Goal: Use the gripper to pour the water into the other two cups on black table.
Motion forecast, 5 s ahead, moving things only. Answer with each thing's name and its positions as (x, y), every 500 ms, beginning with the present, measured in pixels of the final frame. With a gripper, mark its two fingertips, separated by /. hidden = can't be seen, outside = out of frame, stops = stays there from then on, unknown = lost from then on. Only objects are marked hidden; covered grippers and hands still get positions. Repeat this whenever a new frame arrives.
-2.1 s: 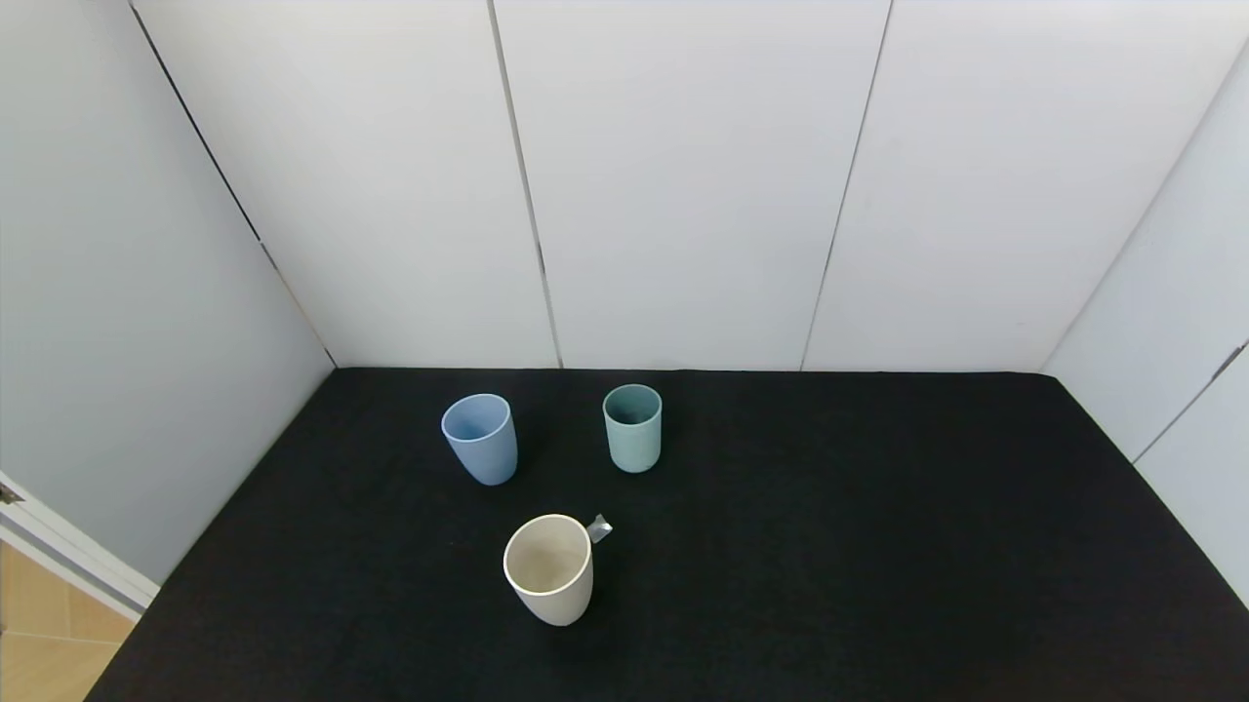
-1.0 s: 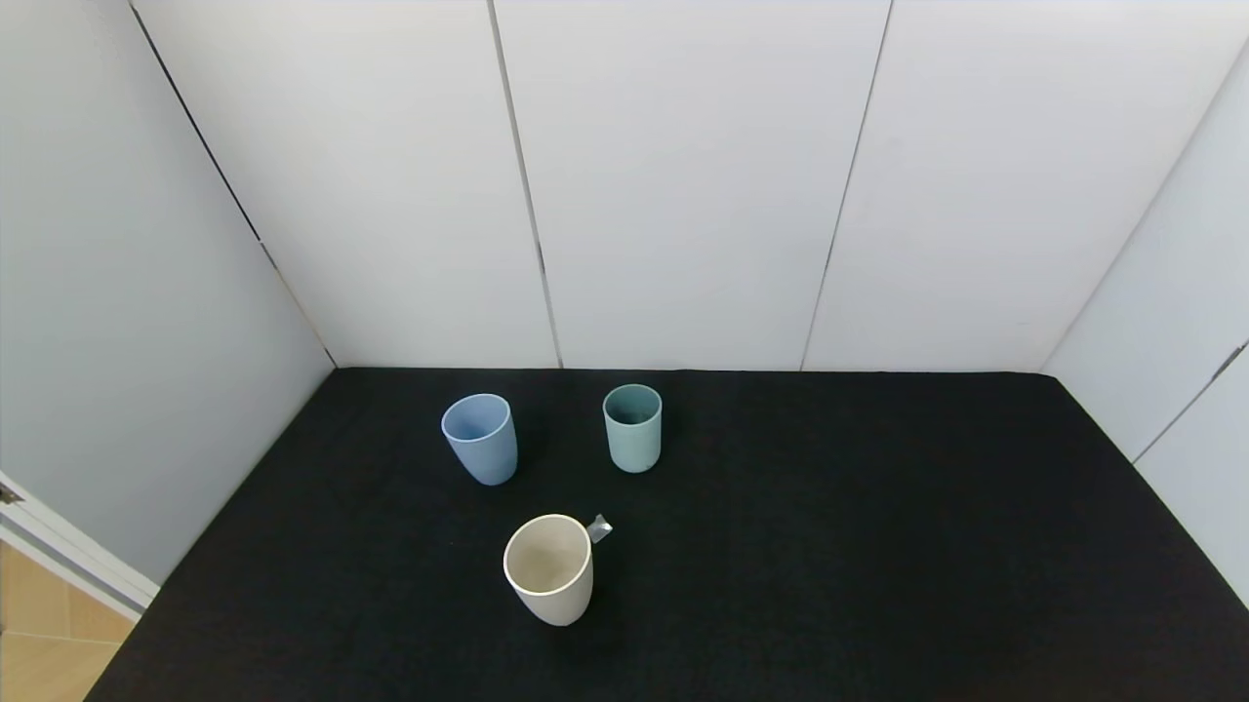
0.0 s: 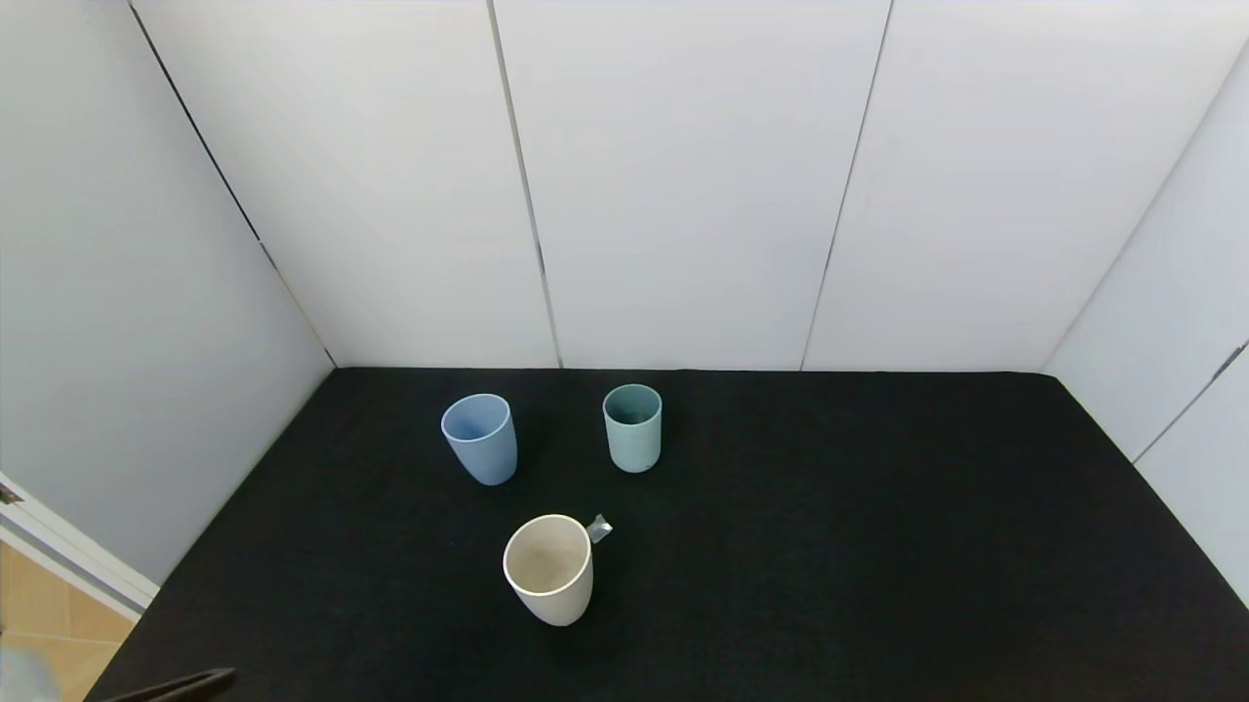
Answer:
cream cup: (550, 569) (550, 569) (550, 569) (550, 569) (550, 569) (550, 569) (550, 569) (549, 568) (548, 567) (547, 566) (541, 521)
robot's left gripper: (203, 678)/outside (323, 648)/outside (394, 619)/(462, 690) (453, 580)/(516, 644) (477, 613)/(536, 676) (495, 589)/(556, 647) (517, 549)/(580, 600) (533, 530)/(596, 580) (542, 537)/(591, 576) (543, 539)/(590, 575) (539, 507)/(588, 542)

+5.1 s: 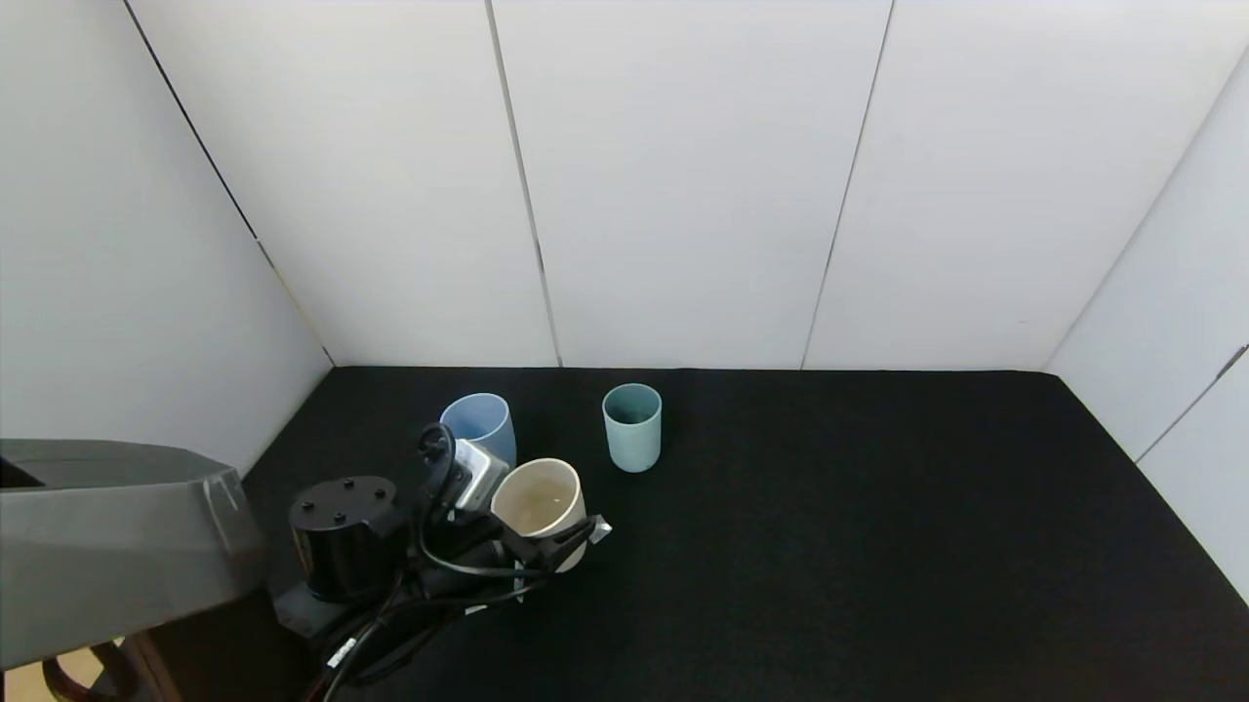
cream cup: (541, 515) (520, 456) (464, 400) (394, 360) (362, 353) (363, 360) (369, 362) (385, 363) (400, 365) (412, 367) (412, 367)
robot's left gripper: (539, 498)/(587, 533) (520, 444)/(571, 473) (477, 378)/(531, 401) (389, 339)/(446, 363) (355, 327)/(410, 357) (347, 332)/(398, 372) (358, 330)/(406, 374) (371, 331)/(411, 380) (384, 330)/(417, 384) (392, 337)/(419, 392) (392, 338)/(414, 395)

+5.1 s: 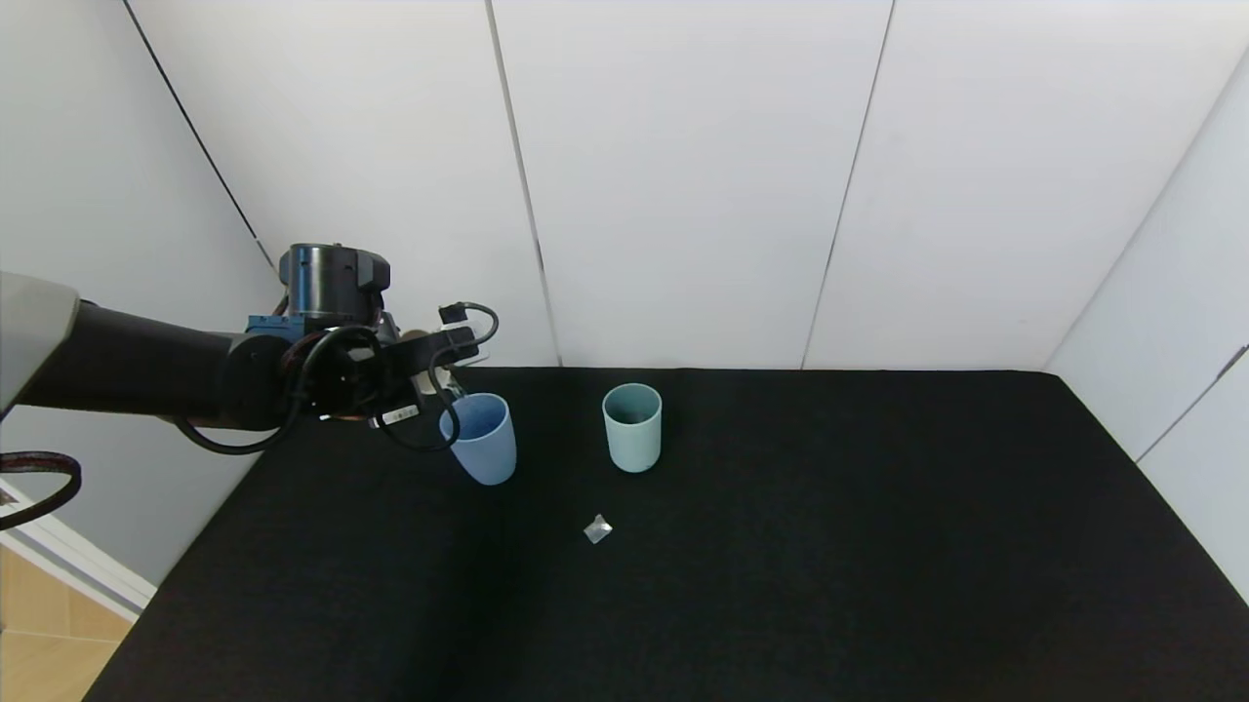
cream cup: (412, 367) (408, 361) (403, 355) (401, 361) (399, 371) (407, 355) (474, 327) (552, 324) (578, 353) stops
robot's left gripper: (392, 338)/(413, 394) (391, 335)/(408, 393) (387, 326)/(402, 385) (386, 335)/(403, 394) (387, 346)/(420, 398) (392, 319)/(434, 368) (459, 289)/(501, 340) (536, 285)/(573, 336) (563, 321)/(591, 371) (561, 320)/(582, 373) (560, 309)/(573, 365)

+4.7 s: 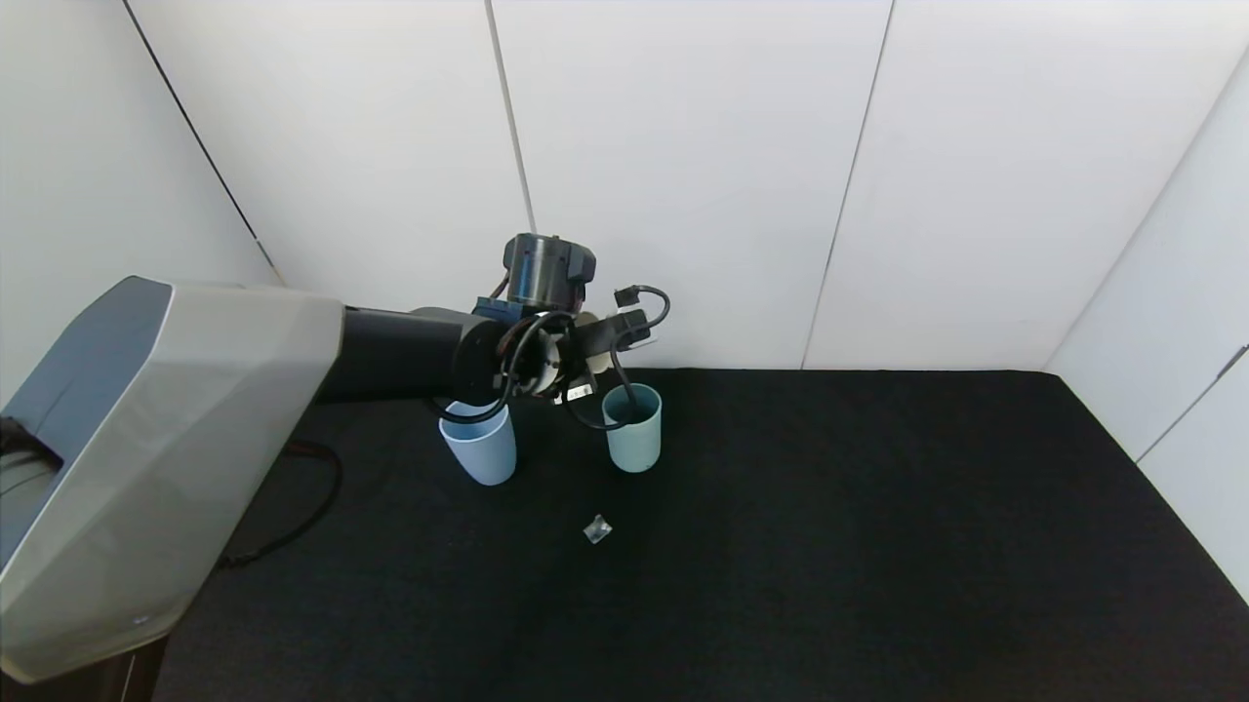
cream cup: (582, 353) (583, 348) (585, 343) (588, 341) (591, 341) (593, 342) (592, 346) (583, 366) (559, 373) (542, 401) (531, 453)
robot's left gripper: (560, 319)/(579, 372) (561, 307)/(572, 363) (572, 298)/(575, 356) (574, 298)/(573, 356) (578, 296)/(573, 354) (581, 290)/(573, 349) (579, 294)/(578, 353) (571, 313)/(592, 369) (544, 324)/(590, 368) (506, 367)/(568, 394) (485, 419)/(553, 427)

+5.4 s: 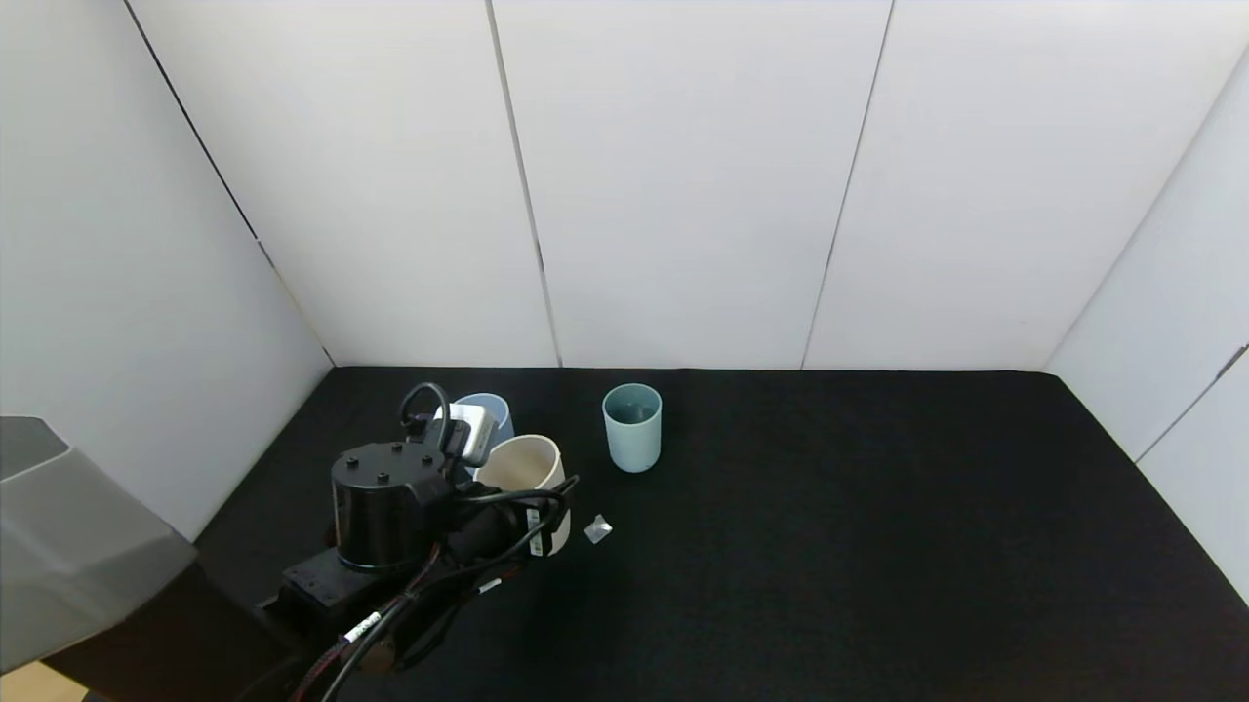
cream cup: (523, 495) (517, 515) (521, 526) (523, 532) stops
robot's left gripper: (504, 475)/(567, 481) (497, 501)/(558, 508) (503, 509)/(562, 518) (499, 514)/(567, 525) (490, 502)/(568, 516) (466, 469)/(553, 488) (411, 456)/(513, 482) (290, 501)/(409, 539) (126, 588)/(260, 642) outside/(89, 695) outside

